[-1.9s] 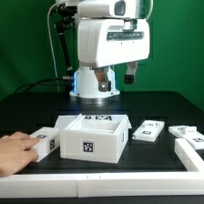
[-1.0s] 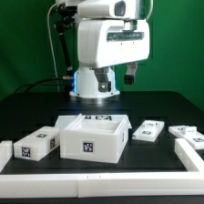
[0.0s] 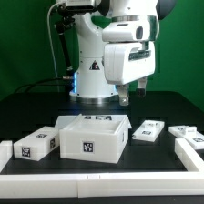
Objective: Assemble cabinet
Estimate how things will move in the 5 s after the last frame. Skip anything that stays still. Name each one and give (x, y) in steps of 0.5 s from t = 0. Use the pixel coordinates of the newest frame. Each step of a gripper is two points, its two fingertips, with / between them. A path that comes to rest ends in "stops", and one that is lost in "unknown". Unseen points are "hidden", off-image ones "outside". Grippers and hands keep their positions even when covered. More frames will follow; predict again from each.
white open cabinet body: (94, 139) (94, 139) (94, 139) (94, 139) (94, 139) (94, 139) (94, 137) (94, 137) (98, 143) (101, 147) (113, 152)
gripper: (127, 104)/(140, 97) (120, 106)/(130, 99) (115, 113)/(124, 105) (112, 119)/(121, 111) (113, 130)/(121, 119) (110, 132)/(118, 122) (113, 127)/(114, 126) (114, 127)/(114, 126) (109, 131)/(109, 130) (111, 134)/(111, 133) (120, 139)/(119, 138)

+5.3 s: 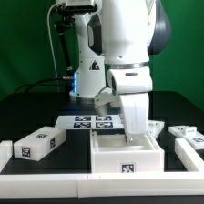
white open cabinet body: (126, 157) (144, 160) (155, 159) (158, 159) stops
gripper: (130, 143)/(130, 143) (147, 144)/(147, 143) (161, 143)/(160, 142) (161, 146)/(158, 140) (171, 134)/(163, 122) (195, 121)/(187, 110) (197, 122)/(187, 112) outside/(193, 120) outside/(190, 121) (202, 134)/(188, 126) (198, 136)/(186, 128)

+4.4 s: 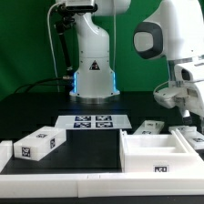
white cabinet door with handle: (190, 137) (191, 136) (192, 135) (190, 131) (177, 117) (167, 118) (158, 121) (157, 121) (157, 123) stops
gripper: outside/(190, 125) (198, 135)/(186, 128) (192, 135)/(188, 133) (191, 128)/(190, 128) (175, 112)/(175, 112) (166, 113)/(166, 112) (153, 116)/(153, 115) (156, 117)/(155, 117) (155, 118)/(155, 117) (154, 119)/(154, 118) (154, 119)/(154, 118)

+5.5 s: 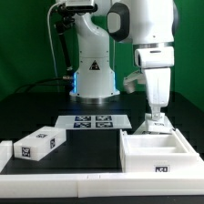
white cabinet door with handle: (158, 124) (158, 125) (154, 125) (156, 123) (157, 121) (157, 123) (157, 124) (157, 125) (157, 128) (158, 129) (159, 133)
gripper: (156, 119)/(156, 118) (156, 120)/(156, 119) (151, 120)/(151, 119) (152, 120)/(152, 119) (156, 116)/(155, 115) (155, 118)/(154, 117) (154, 119)/(154, 118) (155, 120)/(154, 119) (154, 125)/(154, 124) (155, 125)/(154, 124) (153, 131)/(152, 130)

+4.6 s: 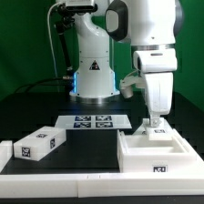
white open cabinet body: (156, 159) (154, 159) (153, 159) stops
white cabinet door with handle: (158, 129) (159, 134) (161, 139) (162, 142) stops
gripper: (155, 125)/(154, 125) (154, 132)/(153, 131) (157, 138)/(157, 137) (158, 141)/(157, 140) (157, 138)/(154, 132) (157, 115)/(159, 106) (162, 115)/(165, 106) (156, 120)/(159, 111) (155, 125)/(159, 115) (150, 128)/(154, 118) (149, 133)/(153, 121)

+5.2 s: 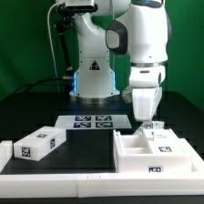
white cabinet door with handle: (149, 131) (149, 130) (144, 123) (136, 119) (127, 120) (128, 120) (128, 120) (128, 121) (127, 122) stops
gripper: (150, 131)/(153, 122) (151, 127)/(152, 126) (151, 125)/(151, 124) (141, 115)/(141, 114) (130, 116)/(130, 115) (130, 116)/(130, 115) (131, 115)/(131, 114) (129, 118)/(128, 117) stops

